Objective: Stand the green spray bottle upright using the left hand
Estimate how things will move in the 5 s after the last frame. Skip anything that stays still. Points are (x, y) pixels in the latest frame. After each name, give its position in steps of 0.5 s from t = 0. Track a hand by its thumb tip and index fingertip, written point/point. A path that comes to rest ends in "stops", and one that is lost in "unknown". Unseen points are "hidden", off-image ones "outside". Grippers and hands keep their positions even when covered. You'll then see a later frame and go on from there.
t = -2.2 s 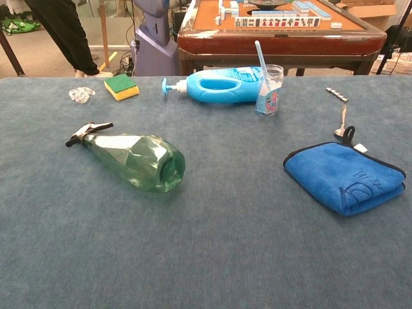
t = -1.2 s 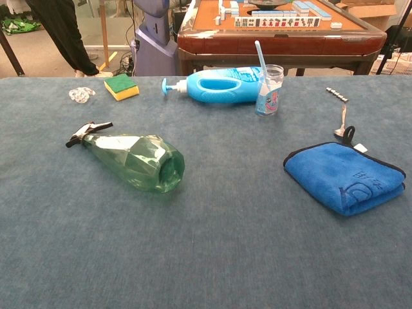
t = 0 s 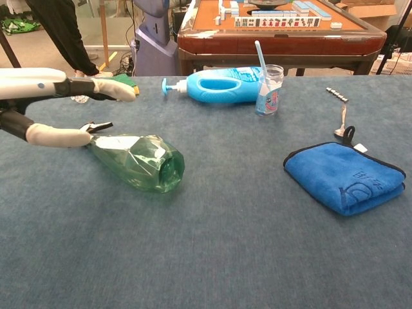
green spray bottle: (134, 158) (134, 158) (135, 159) (123, 161) (78, 162) (60, 160) (59, 159) (59, 159) (80, 168) (95, 178) (97, 180)
left robot hand: (89, 138)/(134, 98) (140, 157)/(171, 124) (158, 171)/(179, 145) (135, 197)/(152, 170) (57, 218)/(80, 187) (35, 189)/(55, 160) (68, 139)/(76, 118) (96, 125)/(85, 116) (123, 134)/(108, 125) (131, 153)/(133, 123) (122, 195)/(130, 161)

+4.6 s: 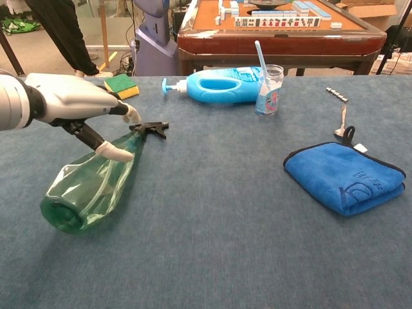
green spray bottle: (97, 180) (97, 180) (71, 169) (48, 161) (45, 160) (45, 160) (45, 160) (46, 162) (41, 156) (59, 133) (98, 93)
left robot hand: (132, 157)/(138, 122) (120, 204)/(129, 170) (73, 223)/(72, 191) (55, 194)/(56, 164) (63, 167)/(86, 126) (79, 169)/(90, 132) (84, 163)/(76, 136) (87, 167)/(73, 140) (75, 163)/(72, 136) (89, 130)/(80, 101) (116, 69)/(104, 48)

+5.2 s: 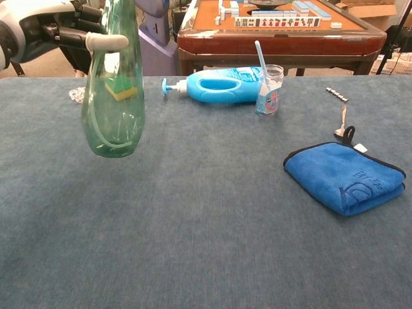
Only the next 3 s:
green spray bottle: (116, 76) (121, 84) (119, 87) stops
left robot hand: (126, 42)/(116, 27) (129, 70)/(120, 43) (124, 80)/(113, 51) (112, 62)/(105, 45) (101, 49)/(99, 37) (68, 52)/(73, 32) outside

